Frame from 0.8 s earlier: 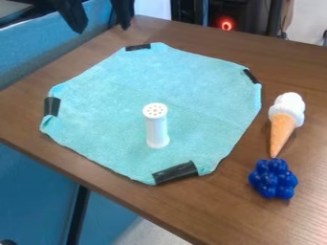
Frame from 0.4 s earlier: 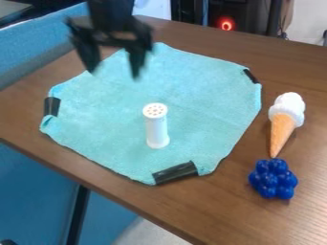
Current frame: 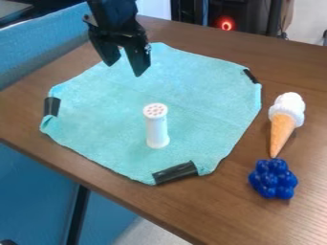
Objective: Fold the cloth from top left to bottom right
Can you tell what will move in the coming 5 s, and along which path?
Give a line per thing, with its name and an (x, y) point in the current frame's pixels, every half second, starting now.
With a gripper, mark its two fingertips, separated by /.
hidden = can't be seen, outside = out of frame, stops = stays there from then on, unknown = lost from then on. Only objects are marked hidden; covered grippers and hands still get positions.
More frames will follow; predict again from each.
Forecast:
black robot gripper: (110, 65)/(138, 76) (111, 53)/(135, 64) (111, 39)/(132, 53) (115, 37)/(136, 51) (117, 34)/(137, 49) (117, 36)/(137, 51) (121, 42)/(138, 56) (127, 46)/(135, 53) (130, 50)/(134, 52) (131, 52)/(134, 54) (132, 54)/(135, 57)

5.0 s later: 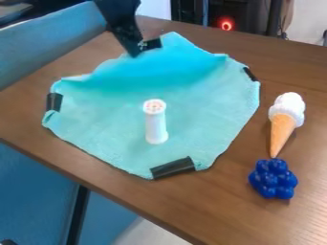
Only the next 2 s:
turquoise cloth with black tape: (154, 106) (154, 112) (156, 121) (157, 125) (157, 126)
black robot gripper: (132, 54)/(135, 57) (134, 69)/(137, 72) (139, 92)/(143, 95) (145, 123)/(149, 127) (141, 126)/(146, 132)

